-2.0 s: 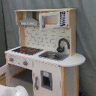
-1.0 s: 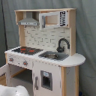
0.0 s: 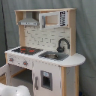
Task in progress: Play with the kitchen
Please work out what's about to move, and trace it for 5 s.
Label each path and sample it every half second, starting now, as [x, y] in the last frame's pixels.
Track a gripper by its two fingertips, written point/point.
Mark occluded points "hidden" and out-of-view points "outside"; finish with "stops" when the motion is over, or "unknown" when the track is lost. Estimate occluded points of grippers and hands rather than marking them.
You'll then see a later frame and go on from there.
white oven door with window: [1, 82] [1, 82] [1, 82] [1, 82] [2, 83] [4, 83] [7, 84] [12, 84] [16, 84] [18, 83] [19, 82]
gripper: outside outside outside outside outside outside [6, 88]/[6, 88] [13, 86]/[13, 86] [18, 84]/[18, 84] [24, 83]/[24, 83] [28, 80]/[28, 80]

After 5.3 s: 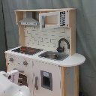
gripper: [22, 80]/[22, 80] [22, 76]/[21, 84] [19, 76]/[19, 85] [17, 73]/[18, 82] [14, 70]/[16, 79] [10, 68]/[13, 76] [6, 66]/[10, 74] [3, 64]/[8, 72] [2, 62]/[7, 69] [6, 61]/[11, 67] [11, 62]/[16, 68]

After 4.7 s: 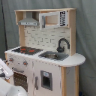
gripper: [7, 61]/[13, 67] [12, 62]/[18, 68] [15, 62]/[21, 68] [17, 60]/[22, 67] [17, 59]/[22, 65] [18, 60]/[23, 67] [20, 61]/[25, 68] [22, 61]/[26, 69] [22, 61]/[27, 69] [23, 62]/[28, 69] [23, 61]/[28, 69]

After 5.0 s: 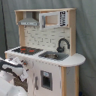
gripper: [23, 61]/[28, 69] [24, 60]/[29, 67] [26, 64]/[26, 64] [26, 63]/[26, 63] [26, 63]/[26, 63] [26, 63]/[26, 63] [26, 63]/[26, 63] [26, 63]/[26, 63] [26, 63]/[26, 63] [26, 63]/[26, 63] [22, 63]/[29, 63]

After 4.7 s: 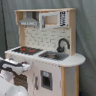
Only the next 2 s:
gripper: [26, 63]/[26, 63] [22, 63]/[29, 64] [22, 62]/[29, 65] [18, 65]/[25, 68] [16, 65]/[23, 68]

